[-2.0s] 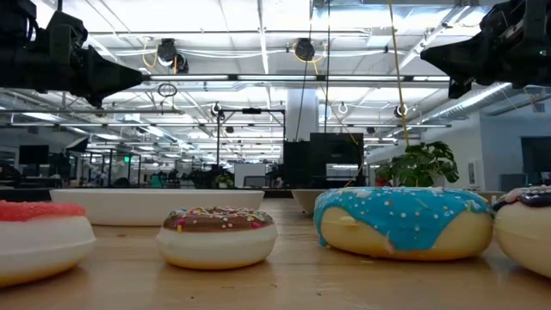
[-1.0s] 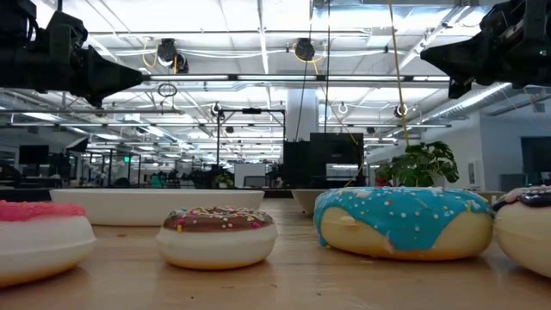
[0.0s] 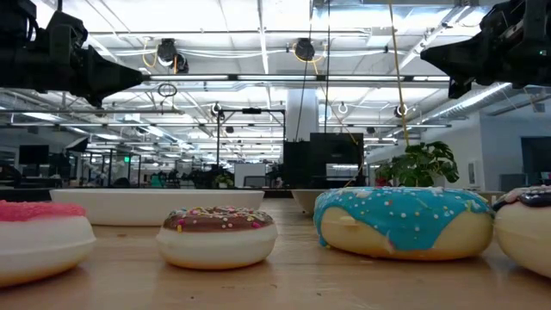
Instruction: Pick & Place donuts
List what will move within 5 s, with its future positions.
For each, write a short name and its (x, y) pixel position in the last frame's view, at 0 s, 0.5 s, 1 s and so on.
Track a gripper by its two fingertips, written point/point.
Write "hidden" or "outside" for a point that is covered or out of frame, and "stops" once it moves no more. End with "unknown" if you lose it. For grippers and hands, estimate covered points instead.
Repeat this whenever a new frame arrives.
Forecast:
robot's left gripper: (146, 78)/(145, 75) (146, 78)/(145, 75) (146, 78)/(145, 75) (146, 78)/(145, 75) (146, 78)/(145, 75) (146, 78)/(145, 74) (145, 77)/(144, 72) (139, 25)/(135, 18) (125, 42)/(122, 38) outside outside
robot's right gripper: (430, 73)/(430, 73) (430, 73)/(430, 73) (430, 73)/(430, 73) (430, 73)/(430, 73) (430, 73)/(430, 73) (430, 73)/(430, 73) (430, 73)/(430, 73) (430, 73)/(430, 73) (430, 74)/(430, 74) (437, 52)/(437, 52) (437, 52)/(437, 52)

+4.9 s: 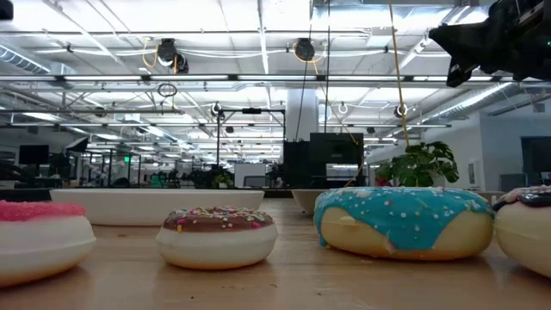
pale pink frosted donut: hidden hidden hidden hidden hidden hidden (93, 9) (132, 66) (180, 138) (185, 179) (180, 192)
robot's left gripper: outside outside outside outside outside outside (62, 31)/(59, 29) (163, 56)/(163, 55) (176, 148)/(175, 148) (179, 194)/(177, 194) (174, 208)/(163, 209)
robot's right gripper: (437, 52)/(437, 52) (437, 51)/(437, 51) (437, 51)/(437, 51) (437, 52)/(437, 52) (437, 53)/(437, 53) (437, 53)/(437, 53) (437, 49)/(437, 49) (438, 43)/(438, 43) (439, 40)/(439, 40) stops

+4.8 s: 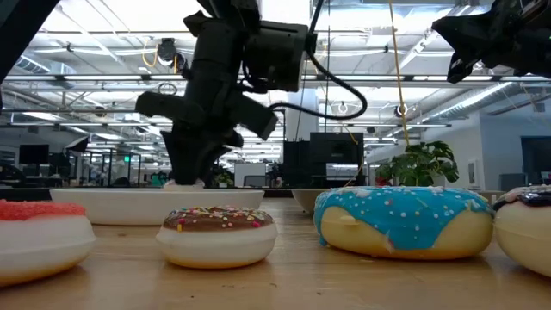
pale pink frosted donut: (184, 191) (174, 193) (182, 167) (193, 160) (184, 153) (168, 146) (189, 155) (201, 166) (205, 176) (223, 193) (230, 196)
robot's left gripper: (184, 199)/(177, 200) (189, 197)/(167, 201) (205, 173)/(180, 176) (201, 173)/(179, 175) (189, 164)/(182, 163) (178, 151)/(173, 149) (194, 164)/(190, 166) (202, 176)/(201, 179) (210, 176)/(210, 176) (210, 176)/(209, 176) (166, 91)/(157, 72)
robot's right gripper: (439, 42)/(439, 42) (442, 38)/(442, 38) (443, 40)/(443, 40) (440, 24)/(440, 24) (368, 19)/(368, 19) (265, 76)/(265, 76) (226, 128)/(226, 128) (221, 136)/(221, 136) (210, 158)/(210, 158) (206, 167)/(206, 167) (279, 61)/(279, 61)

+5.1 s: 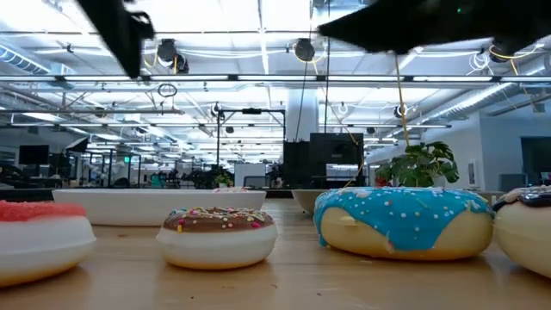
small blue frosted donut: hidden hidden hidden hidden hidden hidden hidden hidden hidden (17, 52) (102, 40)
robot's left gripper: (141, 82)/(122, 57) (42, 128)/outside outside outside outside outside outside outside outside (4, 42)/(1, 40) (114, 52)/(114, 52)
robot's right gripper: (315, 35)/(315, 35) (409, 18)/(409, 18) (428, 33)/(428, 33) (429, 24)/(429, 24) stops

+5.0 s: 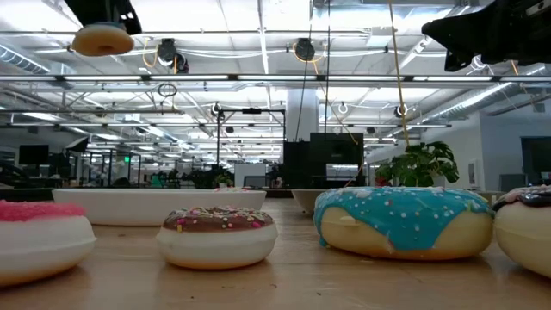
small blue frosted donut: (102, 40) (129, 87) (155, 134) (161, 191) (158, 189) (164, 168) (161, 170) (168, 190) (176, 200) stops
robot's left gripper: (114, 52)/(114, 52) (137, 67)/(137, 67) (169, 118)/(169, 118) (161, 196)/(159, 196) (162, 194)/(154, 196) (175, 174)/(161, 173) (157, 176)/(156, 176) (171, 179)/(149, 180) (151, 155)/(128, 153) (145, 38)/(144, 38) outside

